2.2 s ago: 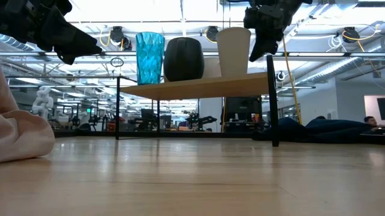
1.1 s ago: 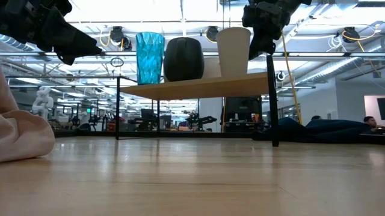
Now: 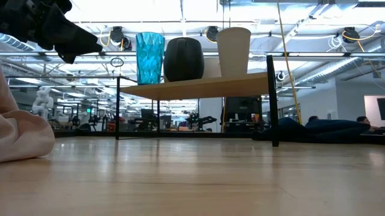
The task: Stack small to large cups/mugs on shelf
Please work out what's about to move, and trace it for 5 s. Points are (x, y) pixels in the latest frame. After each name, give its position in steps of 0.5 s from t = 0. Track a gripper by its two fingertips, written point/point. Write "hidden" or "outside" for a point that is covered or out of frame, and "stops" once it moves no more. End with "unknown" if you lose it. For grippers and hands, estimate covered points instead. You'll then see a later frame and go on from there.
robot's left gripper: (102, 47)/(97, 39) (101, 46)/(95, 38) (102, 46)/(96, 39) (102, 47)/(96, 39) (102, 47)/(96, 39) (102, 47)/(96, 39) (102, 47)/(96, 39) (90, 37)/(81, 28) (80, 29)/(67, 19) (94, 51)/(86, 44) (100, 61)/(96, 55)
robot's right gripper: outside outside outside (311, 8)/(306, 13) (315, 24)/(311, 29) (308, 35)/(304, 39) (306, 45)/(302, 48) (306, 44)/(302, 47) (306, 39)/(302, 43) (306, 40)/(302, 43) (306, 49)/(303, 53)

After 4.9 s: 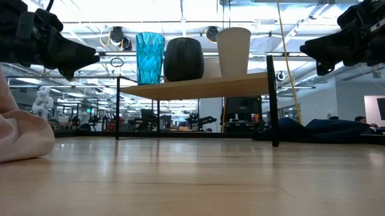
robot's left gripper: (99, 59)/(95, 53) (101, 66)/(97, 60) (97, 54)/(97, 54) (95, 51)/(95, 51) (96, 52)/(96, 51) (97, 50)/(96, 49) stops

